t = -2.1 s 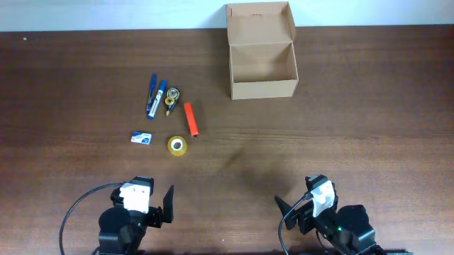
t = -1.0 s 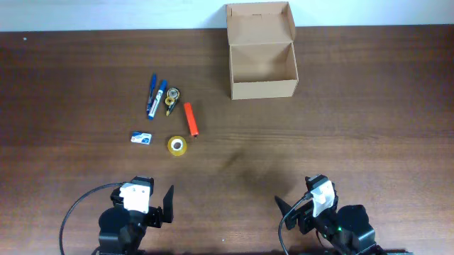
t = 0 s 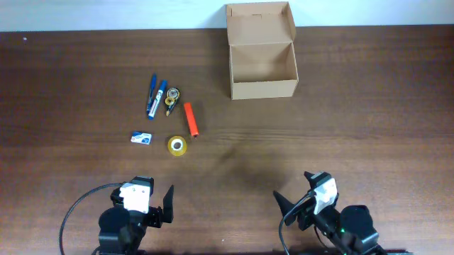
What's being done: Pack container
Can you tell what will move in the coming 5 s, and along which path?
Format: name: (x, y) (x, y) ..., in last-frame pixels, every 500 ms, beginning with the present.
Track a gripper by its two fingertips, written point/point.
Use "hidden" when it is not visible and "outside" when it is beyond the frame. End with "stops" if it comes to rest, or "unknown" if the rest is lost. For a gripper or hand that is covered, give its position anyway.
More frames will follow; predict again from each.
open cardboard box: (262, 52) (262, 52) (262, 52) (262, 52) (262, 52) (262, 52) (262, 52) (261, 55) (260, 58) (263, 75) (247, 104)
robot's right gripper: (275, 193)/(304, 175) (277, 186)/(305, 173) (272, 166)/(302, 157) (267, 120)/(302, 115) (293, 70)/(329, 69) (285, 59)/(316, 55) (278, 71)/(307, 65) (284, 70)/(300, 67) (293, 69)/(293, 69) (298, 81)/(298, 81) (282, 117)/(283, 117)

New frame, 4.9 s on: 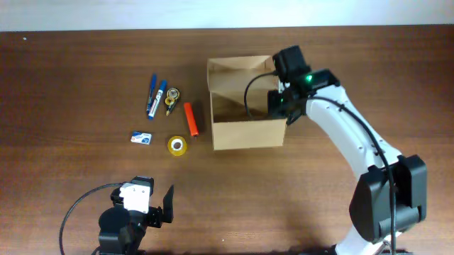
open cardboard box: (246, 103) (250, 106) (238, 112) (237, 116) stops
robot's right gripper: (281, 110)/(281, 110) (286, 121)/(286, 121) (276, 124)/(277, 124) (272, 127)/(273, 127) (260, 128)/(285, 126) (270, 125)/(300, 121) (284, 146)/(320, 134) (291, 162)/(330, 145) (285, 160)/(322, 143) (293, 163)/(333, 146) (302, 171)/(343, 152)

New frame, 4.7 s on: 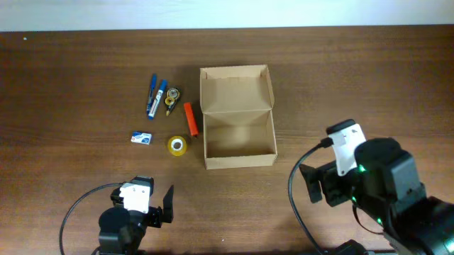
robot's left gripper: (137, 182)/(172, 188) (137, 182)/(172, 188) (137, 182)/(172, 188) (137, 182)/(172, 188) (137, 182)/(172, 188) (132, 180)/(168, 184) (143, 172)/(177, 178) (138, 137)/(174, 141) (162, 112)/(194, 118) (169, 117)/(199, 122) (167, 117)/(197, 118)
robot's right gripper: (302, 167)/(343, 149) (305, 172)/(347, 153) (301, 179)/(340, 162) stops

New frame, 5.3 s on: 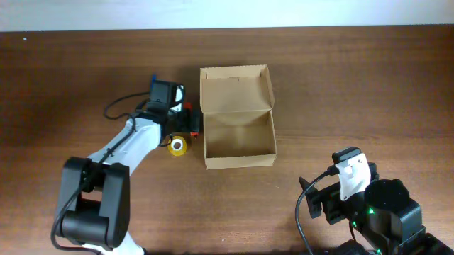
robot's left gripper: (168, 120)/(198, 120) (168, 121)/(197, 121) (166, 125)/(194, 124) (171, 119)/(197, 119) (176, 120)/(198, 120) (182, 121)/(196, 121) (186, 121)/(192, 121) (170, 96)/(177, 96) (210, 101)/(216, 105) (240, 134)/(242, 140) (239, 144)/(240, 150)

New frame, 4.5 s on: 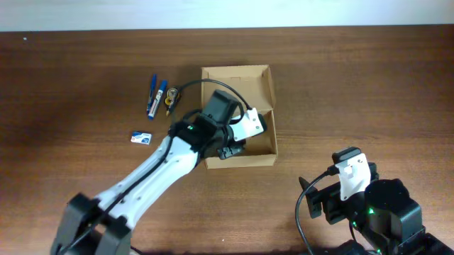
robot's left gripper: (240, 134)/(242, 140) (239, 144)/(240, 150) (234, 143)/(235, 149) (233, 139)/(236, 152) (217, 100)/(227, 114) (130, 109)/(152, 115) (119, 121)/(149, 130) (132, 136)/(160, 146) (123, 131)/(153, 140) (128, 134)/(158, 142) (131, 134)/(157, 140)

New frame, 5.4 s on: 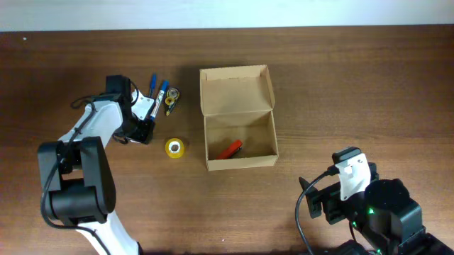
small blue and white box: (141, 138) (141, 138) hidden hidden hidden hidden hidden hidden (264, 147) stops
robot's left gripper: (137, 135)/(152, 139) (138, 136)/(153, 139) (151, 103)/(168, 106) (215, 105)/(232, 109) (246, 129)/(263, 132) (255, 139)/(271, 141) (255, 141)/(277, 144) (246, 137)/(270, 140) (230, 138)/(255, 141) (219, 148)/(242, 150) (213, 145)/(237, 148)

